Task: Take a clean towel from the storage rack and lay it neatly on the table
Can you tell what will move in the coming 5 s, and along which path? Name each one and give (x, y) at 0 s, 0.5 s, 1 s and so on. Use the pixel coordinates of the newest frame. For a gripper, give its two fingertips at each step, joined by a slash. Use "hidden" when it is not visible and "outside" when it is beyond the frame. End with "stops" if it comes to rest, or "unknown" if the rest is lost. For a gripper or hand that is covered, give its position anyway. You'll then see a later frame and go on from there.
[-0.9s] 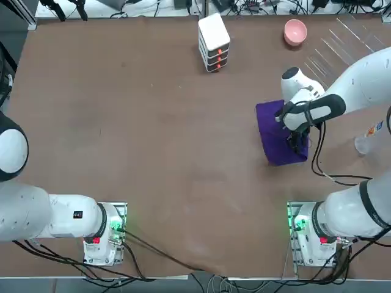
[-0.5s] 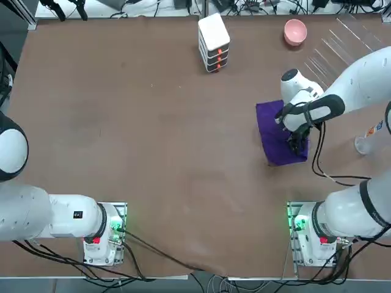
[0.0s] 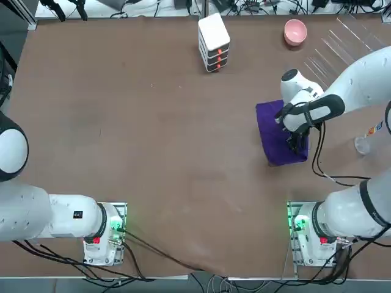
right gripper: (296, 154)/(303, 150) (295, 154)/(302, 150) (297, 153)/(301, 151) (298, 153)/(300, 152) (299, 153)/(301, 152) (300, 151)/(302, 150) (310, 149)/(313, 148) (317, 149)/(320, 148) (324, 150)/(326, 149) (323, 116)/(331, 116) (321, 70)/(336, 72)

